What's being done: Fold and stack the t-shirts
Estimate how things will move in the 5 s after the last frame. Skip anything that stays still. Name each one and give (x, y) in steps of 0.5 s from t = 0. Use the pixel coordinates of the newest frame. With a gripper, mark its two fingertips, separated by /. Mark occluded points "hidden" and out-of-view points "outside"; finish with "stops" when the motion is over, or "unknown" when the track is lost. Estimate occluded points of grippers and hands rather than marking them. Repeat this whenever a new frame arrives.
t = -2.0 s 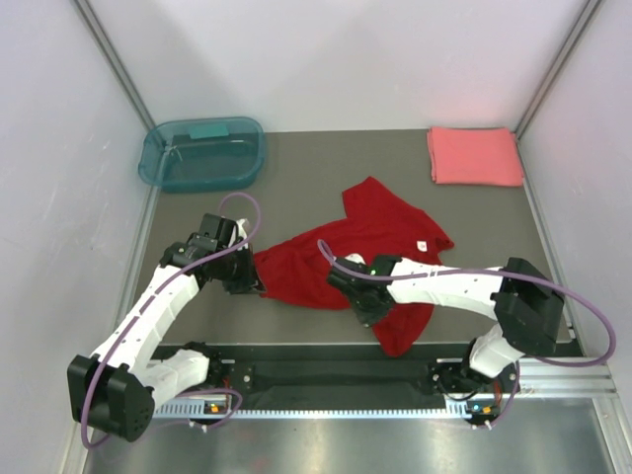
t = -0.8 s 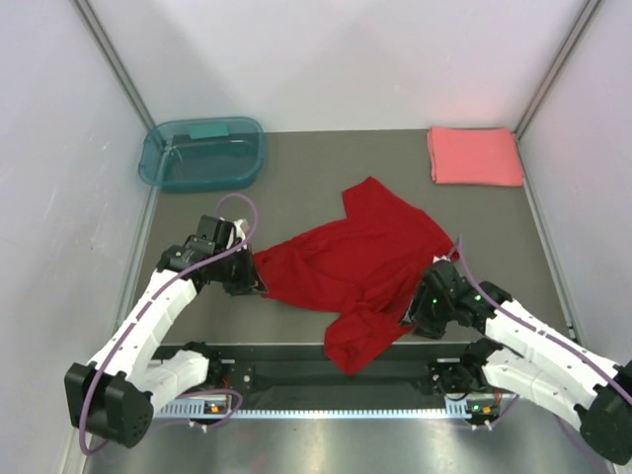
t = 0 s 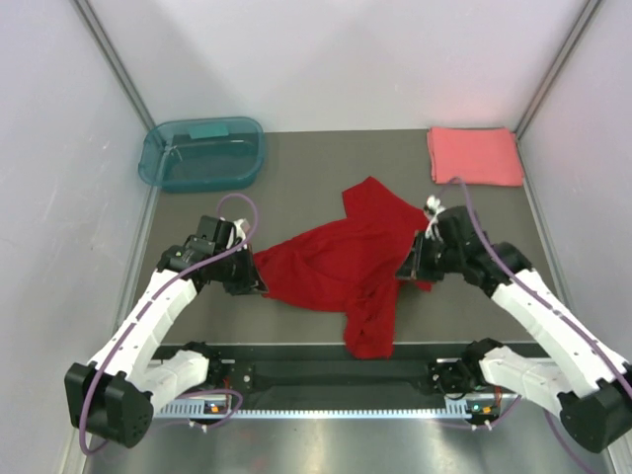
red t-shirt: (355, 263) (354, 256) (348, 251) (348, 259) (352, 265) stops
robot's left gripper: (266, 290)/(266, 290) (261, 278)/(261, 278) (249, 270)/(249, 270) (247, 270)/(247, 270) (247, 271)/(247, 271) (249, 273)/(249, 273) stops
robot's right gripper: (398, 274)/(398, 274) (406, 255)/(406, 255) (415, 241)/(415, 241) (376, 257)/(376, 257) (437, 275)/(437, 275) (443, 282)/(453, 285) (407, 329)/(417, 332) (403, 330)/(411, 332) (405, 323)/(405, 323) (349, 297)/(355, 299) (381, 300)/(388, 301)

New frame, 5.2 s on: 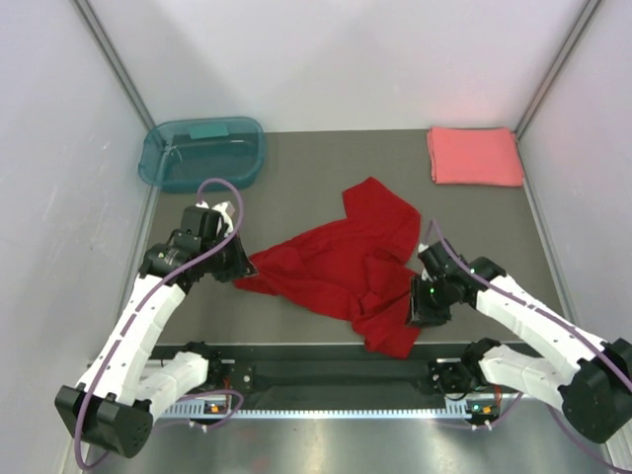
red t-shirt: (353, 270) (353, 270) (353, 270) (353, 270) (351, 265) (342, 244) (344, 245) (346, 250) (347, 266) stops
robot's left gripper: (255, 272)/(255, 272) (255, 272)/(255, 272) (255, 273)/(255, 273) (255, 273)/(255, 273) (255, 265)/(255, 265) (243, 243)/(243, 243) (198, 232)/(198, 232) (214, 250)/(214, 250) (225, 252)/(225, 252) (241, 257)/(241, 257) (242, 258)/(242, 258)
robot's right gripper: (408, 324)/(417, 325) (430, 307)/(441, 313) (424, 302)/(429, 305) (415, 299)/(425, 305) (428, 274)/(428, 274) (458, 228)/(458, 228) (423, 221)/(423, 221) (428, 267)/(428, 267) (423, 285)/(423, 285) (420, 264)/(421, 264) (421, 267)/(436, 268)

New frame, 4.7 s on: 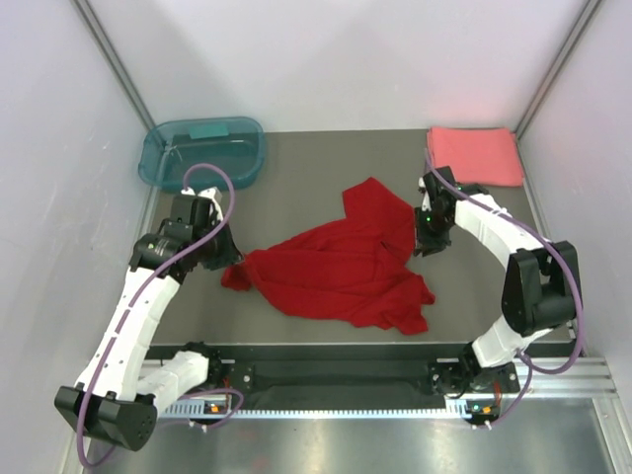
red t-shirt: (347, 267) (347, 267) (347, 267) (347, 267) (347, 267) (347, 255) (343, 238) (341, 210) (341, 178) (341, 169) (370, 299)
robot's left gripper: (241, 258)/(241, 258) (244, 258)/(244, 258) (246, 258)/(246, 258) (246, 259)/(246, 259) (247, 260)/(247, 260) (240, 244)/(240, 244) (217, 217)/(217, 217) (182, 155)/(182, 155) (162, 97)/(162, 97) (41, 144)/(41, 144) (123, 190)/(123, 190)
robot's right gripper: (417, 254)/(423, 254) (427, 296)/(435, 297) (420, 325)/(431, 329) (418, 322)/(429, 326) (420, 322)/(420, 322) (421, 254)/(421, 254) (453, 185)/(453, 185) (485, 77)/(485, 77) outside (611, 7)/(611, 7) (553, 76)/(553, 76)

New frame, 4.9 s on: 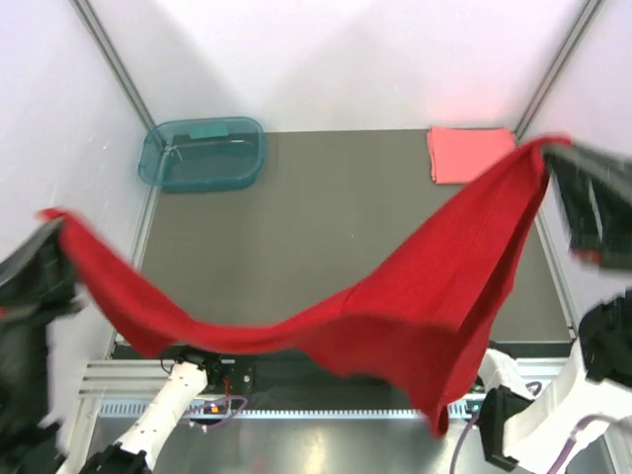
red t-shirt: (373, 301) (351, 281) (342, 254) (326, 216) (331, 193) (312, 262) (328, 279) (334, 266) (323, 234) (319, 203) (317, 220)
robot's left gripper: (66, 206)/(66, 206) (218, 193)/(218, 193) (233, 201)/(233, 201) (195, 134)/(195, 134) (48, 146)/(48, 146) (19, 159)/(19, 159) (208, 170)/(208, 170) (229, 188)/(229, 188) (218, 164)/(218, 164) (147, 111)/(147, 111) (37, 153)/(37, 153)
robot's right gripper: (561, 115)/(561, 115) (433, 118)/(433, 118) (418, 121)/(418, 121) (438, 75)/(438, 75) (540, 101)/(540, 101) (545, 104)/(545, 104) (430, 133)/(430, 133) (411, 129)/(411, 129) (408, 122)/(408, 122) (455, 66)/(455, 66) (546, 131)/(546, 131)

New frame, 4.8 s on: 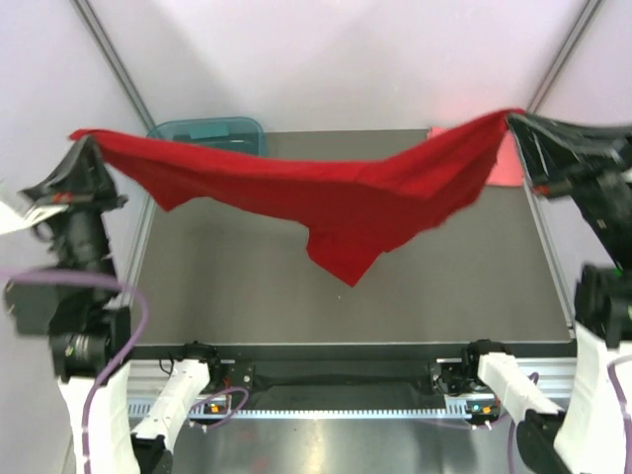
red t-shirt: (328, 190) (295, 284) (314, 297) (329, 282) (330, 272) (330, 275) (329, 279) (329, 281) stops
robot's left gripper: (85, 132)/(85, 132) outside (179, 164)/(179, 164) (232, 201)/(232, 201) (229, 180)/(229, 180) (230, 188)/(230, 188) (228, 200)/(228, 200) (217, 195)/(217, 195) (222, 205)/(222, 205) (220, 205)/(220, 205) (220, 214)/(220, 214)
robot's right gripper: (514, 105)/(514, 105) (600, 161)/(600, 161) (455, 131)/(455, 131) (423, 158)/(423, 158) (418, 146)/(418, 146) (419, 166)/(419, 166) (421, 196)/(421, 196) (424, 203)/(424, 203) (423, 215)/(423, 215) (422, 236)/(422, 236) (426, 244)/(426, 244)

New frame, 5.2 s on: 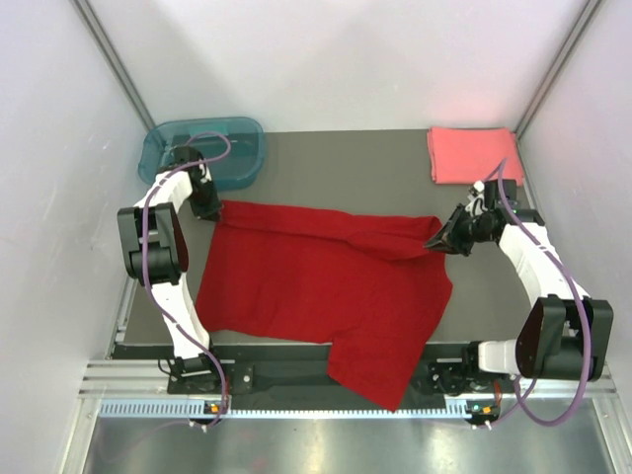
robot's left gripper: (219, 220)/(219, 220) (218, 223)/(218, 223) (218, 231)/(218, 231) (216, 230)/(216, 230) (216, 234)/(216, 234) (216, 235)/(216, 235) (206, 232)/(217, 228) (228, 190)/(230, 189) (238, 197)/(238, 196) (238, 207)/(238, 207) (237, 207)/(237, 207)
robot's right gripper: (427, 246)/(427, 246) (430, 244)/(430, 244) (431, 244)/(431, 244) (431, 249)/(431, 249) (430, 261)/(430, 261) (430, 266)/(430, 266) (429, 268)/(438, 274) (430, 213)/(442, 220) (428, 210)/(438, 217) (437, 209)/(441, 213) (432, 209)/(439, 216)

